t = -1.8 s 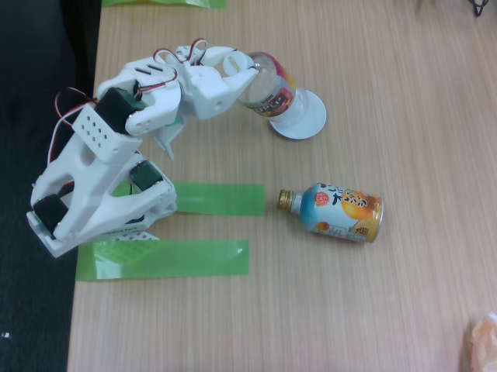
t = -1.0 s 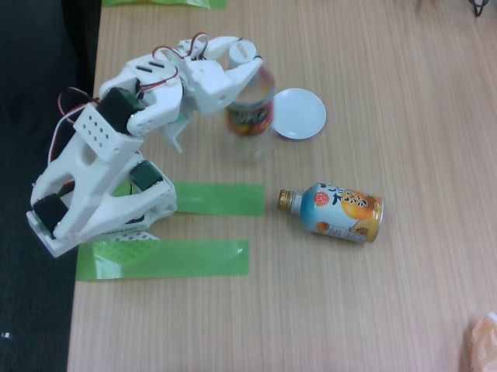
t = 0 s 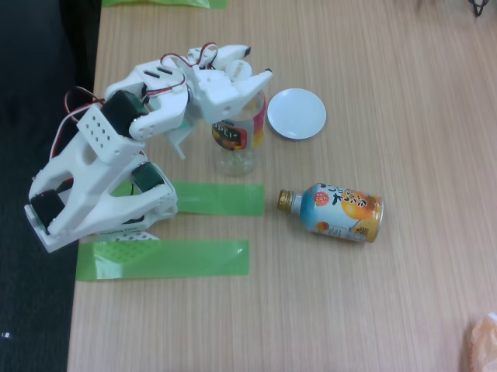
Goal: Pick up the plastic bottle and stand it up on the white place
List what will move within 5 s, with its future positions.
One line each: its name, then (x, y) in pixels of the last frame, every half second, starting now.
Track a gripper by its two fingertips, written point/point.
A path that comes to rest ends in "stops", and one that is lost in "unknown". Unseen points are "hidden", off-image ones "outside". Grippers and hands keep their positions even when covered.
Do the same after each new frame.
clear plastic bottle with red label: (238, 123) (238, 123) (237, 120) (237, 116) (237, 111) (244, 102) (256, 90) (268, 80) (278, 75) (285, 74) (293, 75)
gripper: (272, 69)/(258, 53) (270, 76)/(252, 55) (273, 90)/(256, 68) (274, 92)/(264, 79) (267, 81)/(257, 69) (263, 52)/(251, 40) (281, 43)/(270, 32) (293, 37)/(282, 26) (306, 30)/(295, 19) (317, 26)/(305, 16) (322, 26)/(311, 16)

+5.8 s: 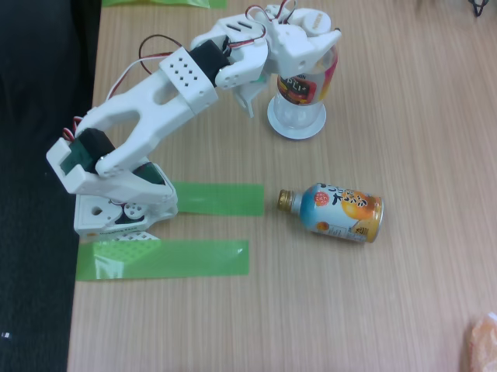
gripper: (340, 30)/(330, 19) (340, 30)/(330, 19) (334, 23)/(323, 13) (344, 24)/(334, 14) (355, 34)/(344, 23) (351, 41)/(341, 30) (335, 37)/(324, 26) (332, 35)/(321, 24) (332, 35)/(321, 24) (339, 29)/(328, 18) (338, 32)/(328, 22)

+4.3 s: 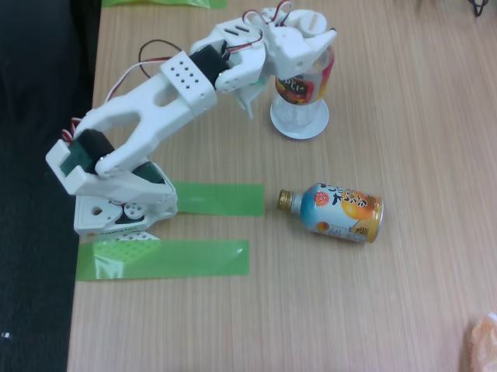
gripper: (336, 30)/(325, 19) (339, 29)/(329, 19) (338, 34)/(326, 22) (338, 33)/(316, 10) (335, 27)/(311, 3) (296, 11)/outside (312, 94)/(294, 38) (304, 118)/(257, 78) (163, 93)/(104, 78) (57, 82)/(26, 84) (46, 87)/(42, 88)

